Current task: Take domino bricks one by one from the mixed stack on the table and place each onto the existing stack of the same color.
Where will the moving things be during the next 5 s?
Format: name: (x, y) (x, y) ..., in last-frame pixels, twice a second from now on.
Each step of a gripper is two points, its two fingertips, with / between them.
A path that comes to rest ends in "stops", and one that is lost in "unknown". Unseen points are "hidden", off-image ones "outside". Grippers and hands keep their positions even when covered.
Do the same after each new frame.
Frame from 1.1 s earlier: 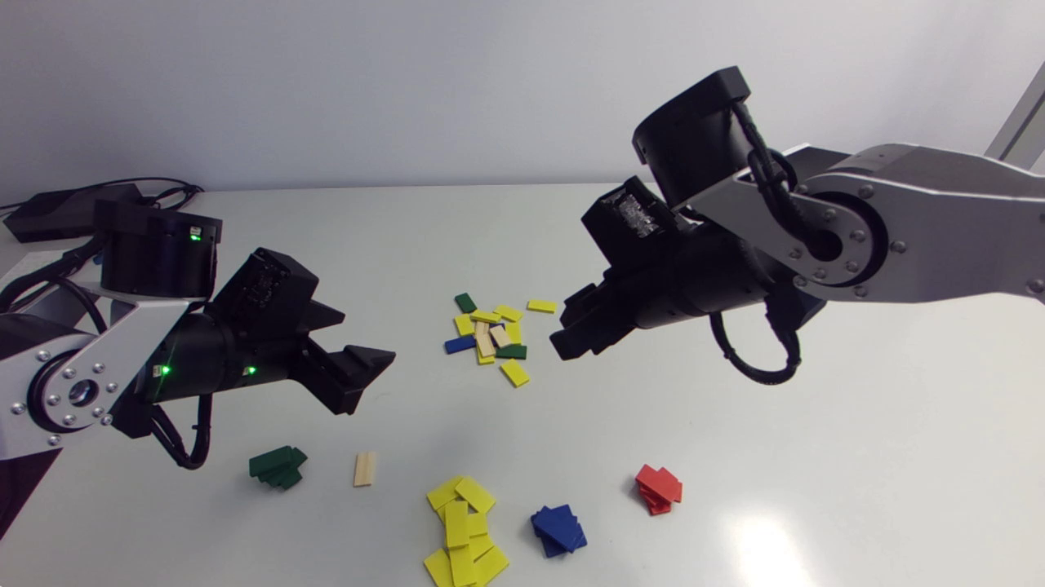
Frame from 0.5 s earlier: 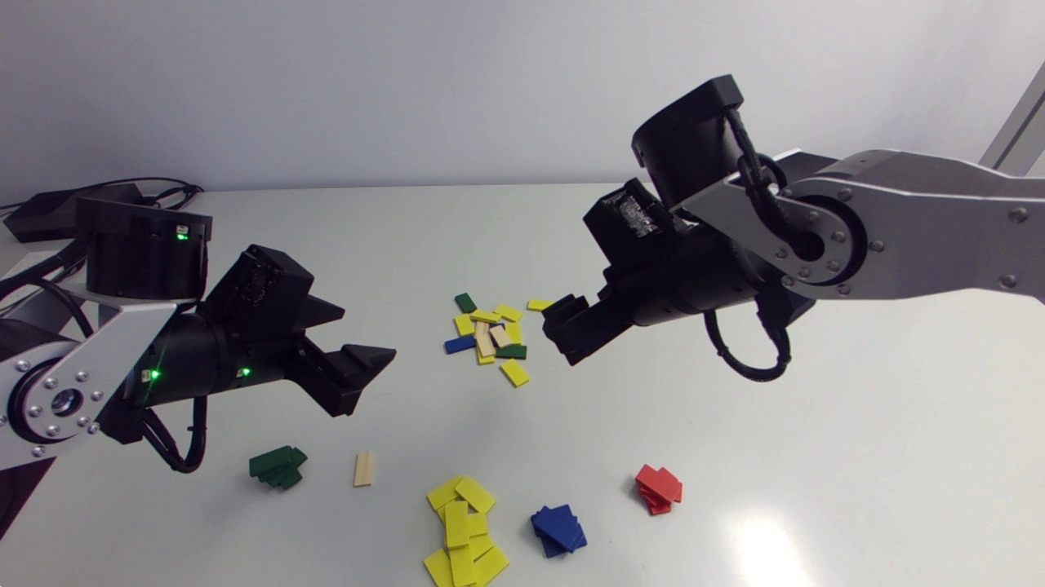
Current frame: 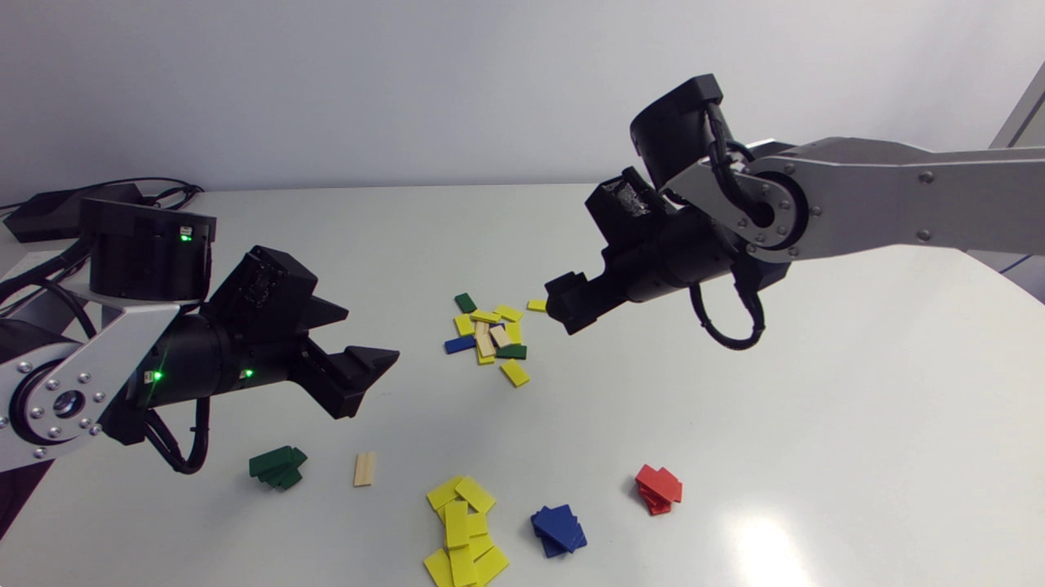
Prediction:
robot's right gripper: (545, 318)/(602, 288) (540, 307)/(589, 282) (532, 304)/(576, 279) (529, 303)/(569, 280) (526, 308)/(563, 285) (527, 322)/(562, 300) (526, 319)/(559, 296) (529, 324)/(558, 303) (533, 322)/(554, 307) (538, 318)/(549, 311) (539, 320)/(548, 313)

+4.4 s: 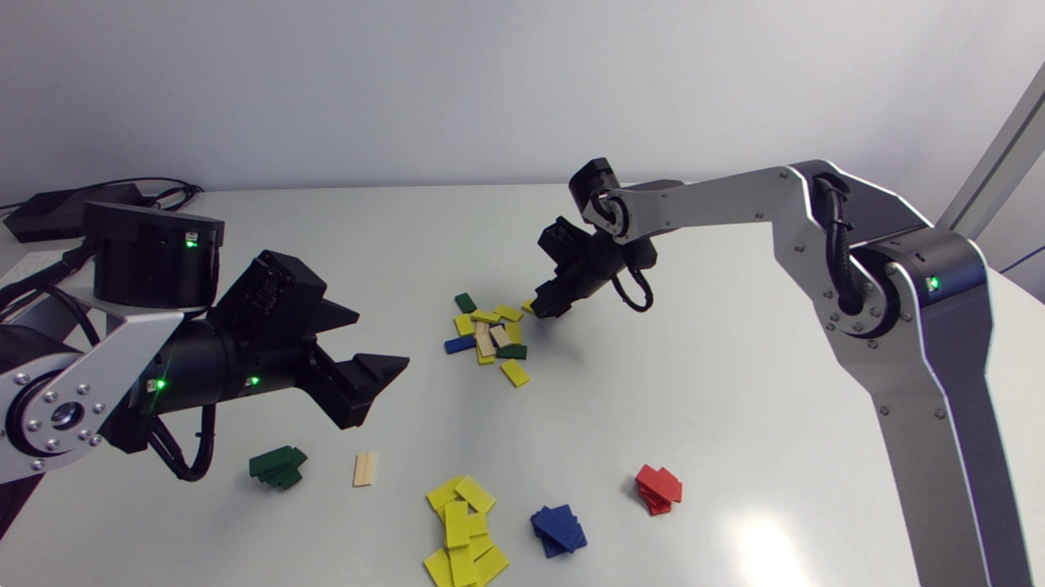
yellow domino brick: (534, 307) (533, 306) (532, 305) (535, 309) (550, 305) (521, 379) (491, 450) (476, 485) (462, 520) stops
robot's left gripper: (358, 322)/(411, 373) (358, 322)/(411, 372) (357, 323)/(410, 374) (357, 323)/(410, 374) (357, 324)/(410, 375) (361, 336)/(413, 386) (357, 345)/(408, 395) stops
robot's right gripper: (537, 319)/(550, 310) (540, 319)/(548, 313) (535, 321)/(547, 312) (538, 320)/(545, 314) (557, 319)/(565, 312) (528, 395)/(535, 383) (494, 481)/(499, 465) (470, 529)/(474, 510) (473, 537)/(477, 519) stops

